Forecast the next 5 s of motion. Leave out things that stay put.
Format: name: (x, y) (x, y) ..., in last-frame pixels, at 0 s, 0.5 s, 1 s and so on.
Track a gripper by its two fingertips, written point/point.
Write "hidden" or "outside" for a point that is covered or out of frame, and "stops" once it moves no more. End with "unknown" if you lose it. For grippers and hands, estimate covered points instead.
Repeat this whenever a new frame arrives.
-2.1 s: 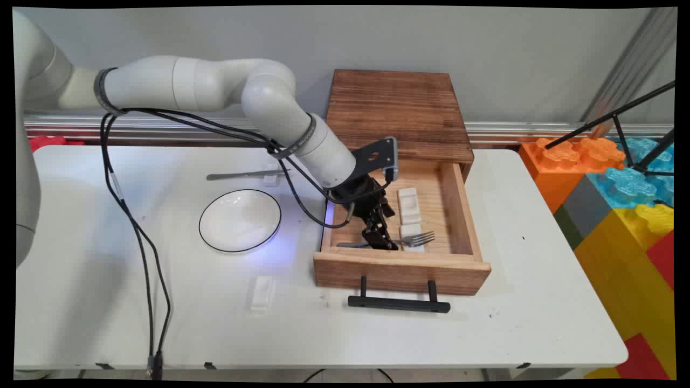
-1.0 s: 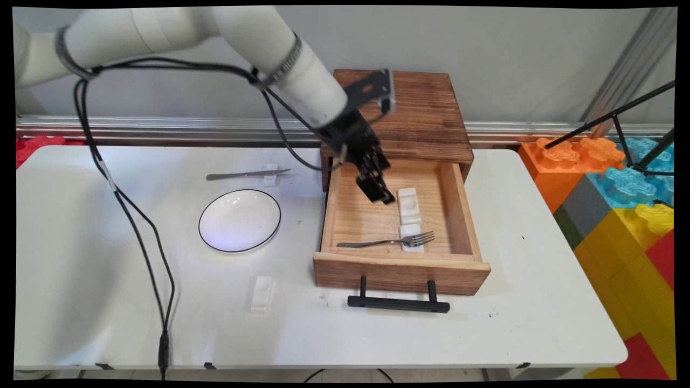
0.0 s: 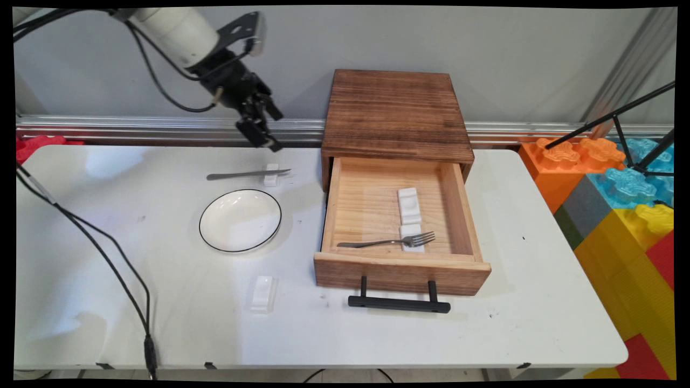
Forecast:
black robot gripper: (277, 149)/(280, 116) (251, 147)/(254, 124) (238, 150)/(241, 142) (233, 162)/(236, 150) (229, 171)/(232, 145) (232, 174)/(234, 148) (235, 177)/(238, 151) (239, 180)/(241, 155) (243, 176)/(244, 169) stops

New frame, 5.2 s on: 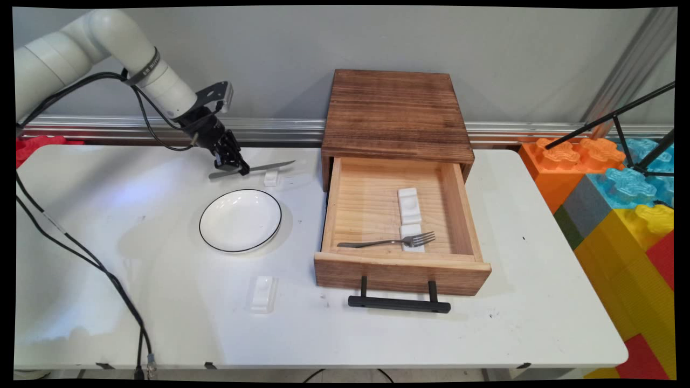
silver table knife: (251, 169) (253, 160) (256, 151) (259, 142) (282, 146) (329, 153) (376, 156) (399, 169) (400, 184) (399, 194) (396, 200)
black robot gripper: (245, 174)/(246, 167) (247, 165)/(248, 158) (249, 156)/(250, 149) (252, 148)/(254, 140) (274, 150)/(276, 143) (319, 159)/(321, 151) (367, 161)/(368, 153) (390, 175)/(391, 167) (392, 190)/(393, 183) (390, 200)/(391, 192) (387, 207)/(387, 199)

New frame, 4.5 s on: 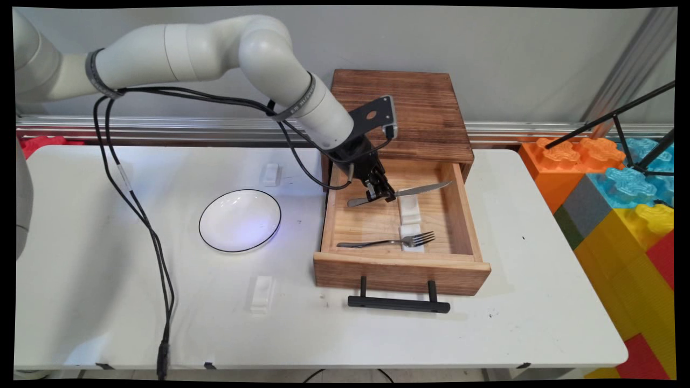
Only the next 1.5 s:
silver table knife: (399, 194) (396, 200) (394, 205) (392, 211)
black robot gripper: (390, 199)/(391, 192) (387, 206)/(387, 199) (387, 213)/(386, 199) (386, 220)/(384, 198)

